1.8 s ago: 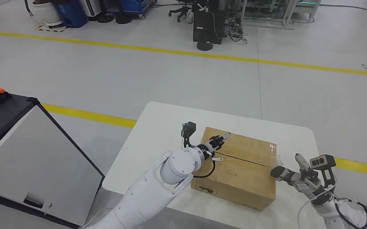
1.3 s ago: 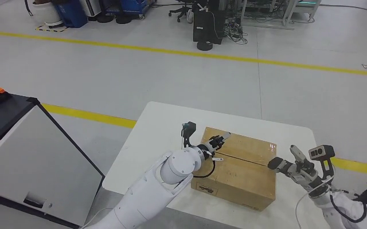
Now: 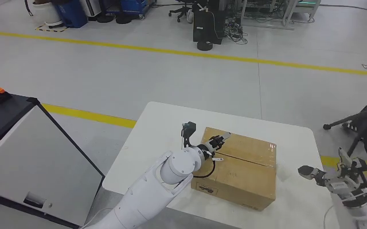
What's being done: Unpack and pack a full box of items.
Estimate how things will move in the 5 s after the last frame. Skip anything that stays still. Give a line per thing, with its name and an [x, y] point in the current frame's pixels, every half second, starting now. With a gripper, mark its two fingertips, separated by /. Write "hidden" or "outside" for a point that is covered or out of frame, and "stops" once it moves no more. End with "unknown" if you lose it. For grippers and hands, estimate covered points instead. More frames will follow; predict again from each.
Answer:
clear tape strip: [282, 168] [282, 168] [282, 168] [282, 168] [281, 166] [279, 160] [277, 155] [276, 150] [272, 150] [263, 152] [258, 149]
right gripper: [340, 148]/[299, 170] [306, 157]/[282, 185] [299, 159]/[280, 182] [291, 160]/[277, 178] [283, 164]/[281, 169] [277, 154]/[274, 160] [270, 145]/[267, 154] [259, 143]/[260, 161] [248, 143]/[252, 164] [240, 142]/[244, 162] [235, 136]/[240, 157]

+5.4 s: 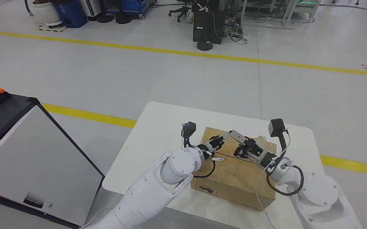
clear tape strip: [253, 147] [243, 143] [238, 152] [237, 157] stops
left gripper: [230, 133]/[218, 149] [218, 123]/[216, 126] [202, 114]/[200, 117] [202, 115]/[200, 118] [207, 118]/[206, 121] [213, 129]/[206, 130] [222, 149]/[206, 144] [228, 165]/[206, 156] [228, 181]/[207, 154] [231, 181]/[212, 154] [228, 180]/[208, 153]
right gripper: [230, 132]/[235, 155] [238, 129]/[237, 156] [234, 128]/[232, 154] [254, 136]/[247, 160] [274, 142]/[261, 165] [286, 146]/[272, 168] [300, 150]/[284, 172] [311, 154]/[295, 175] stops

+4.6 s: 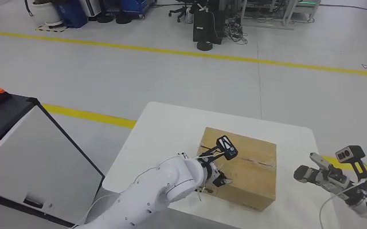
brown cardboard box: [235, 168] [235, 168] [233, 168] [231, 168] [229, 168] [225, 167] stops
clear tape strip: [237, 157] [237, 157] [235, 157] [233, 157] [231, 157] [228, 156] stops
left gripper: [232, 181]/[213, 154] [227, 180]/[207, 153] [218, 178]/[203, 149] [209, 175]/[200, 146] [200, 173]/[196, 142] [199, 164]/[194, 132] [195, 147]/[186, 114] [195, 155]/[174, 131] [201, 162]/[182, 135] [200, 155]/[180, 129] [200, 148]/[180, 122]

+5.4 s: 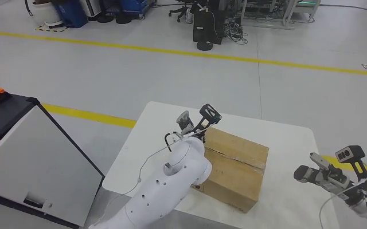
left gripper: [203, 142]/[185, 115] [239, 170]/[214, 149] [243, 162]/[214, 141] [231, 156]/[217, 147] [228, 157]/[225, 151] [224, 157]/[222, 153] [231, 141]/[229, 137] [194, 151]/[193, 147] [202, 149]/[201, 146] [203, 148]/[201, 145] [213, 151]/[212, 145]

